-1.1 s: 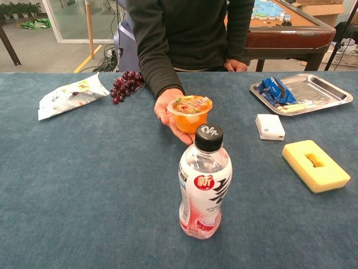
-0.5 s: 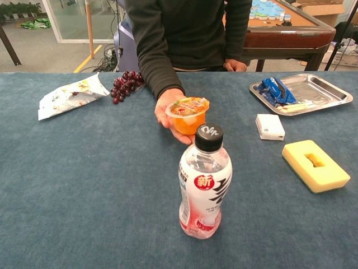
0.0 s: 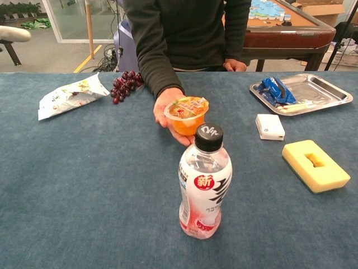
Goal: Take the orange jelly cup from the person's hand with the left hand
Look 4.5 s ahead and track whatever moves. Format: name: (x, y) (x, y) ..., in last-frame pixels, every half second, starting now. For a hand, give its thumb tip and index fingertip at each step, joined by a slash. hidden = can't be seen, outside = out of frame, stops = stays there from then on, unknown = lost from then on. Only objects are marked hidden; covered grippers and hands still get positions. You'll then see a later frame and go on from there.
orange jelly cup: (187, 115) (188, 113) (191, 113) (191, 113) (192, 113) (190, 105) (119, 85) (96, 117) (101, 129) (99, 129)
robot hand: (0, 95)/(30, 36) (100, 102)/(147, 44) (156, 114)/(206, 66) (180, 118)/(225, 82) (182, 128)/(220, 101) (185, 120)/(210, 95) (115, 101)/(140, 78) (90, 133)/(115, 110) (91, 135)/(126, 98) (37, 104)/(60, 54)
human hand on the left: (164, 126)/(189, 145) (163, 124)/(188, 142) (164, 126)/(190, 143) (165, 127)/(191, 144) (166, 127)/(191, 144) (165, 125)/(192, 137) stops

